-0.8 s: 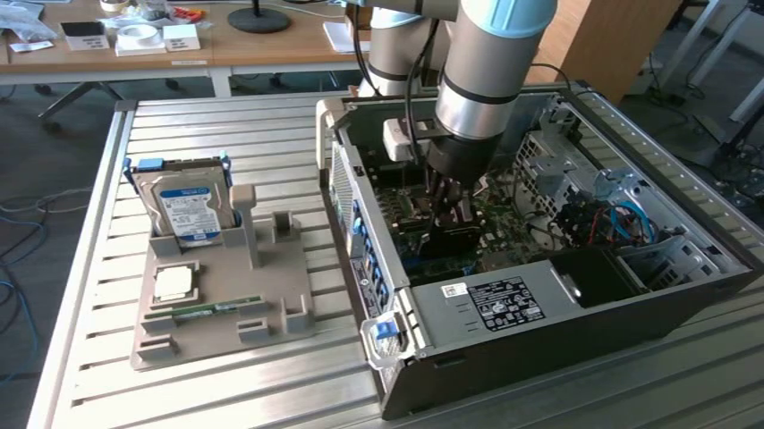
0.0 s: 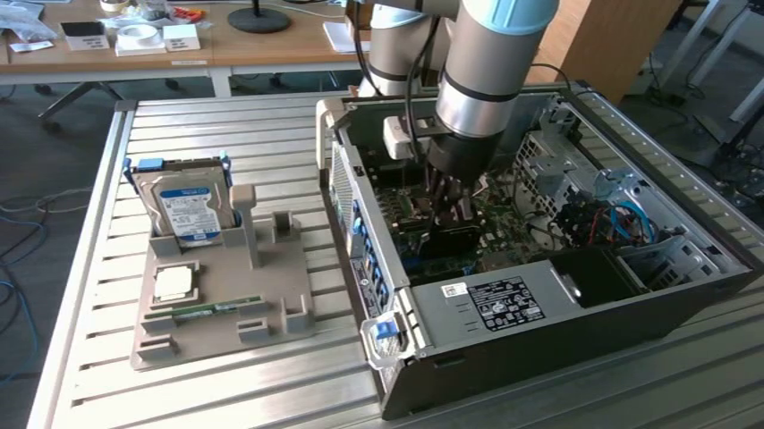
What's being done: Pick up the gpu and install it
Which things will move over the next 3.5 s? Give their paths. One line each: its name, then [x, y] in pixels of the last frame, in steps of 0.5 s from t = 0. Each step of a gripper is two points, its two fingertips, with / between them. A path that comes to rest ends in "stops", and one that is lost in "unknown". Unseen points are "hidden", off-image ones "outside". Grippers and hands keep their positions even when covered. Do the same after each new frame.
gripper: [435, 228]/[435, 228] [436, 225]/[436, 225] [436, 225]/[436, 225] [437, 222]/[437, 223] [438, 218]/[439, 218] [442, 213]/[442, 213] [446, 206]/[446, 207] [450, 197]/[450, 198]

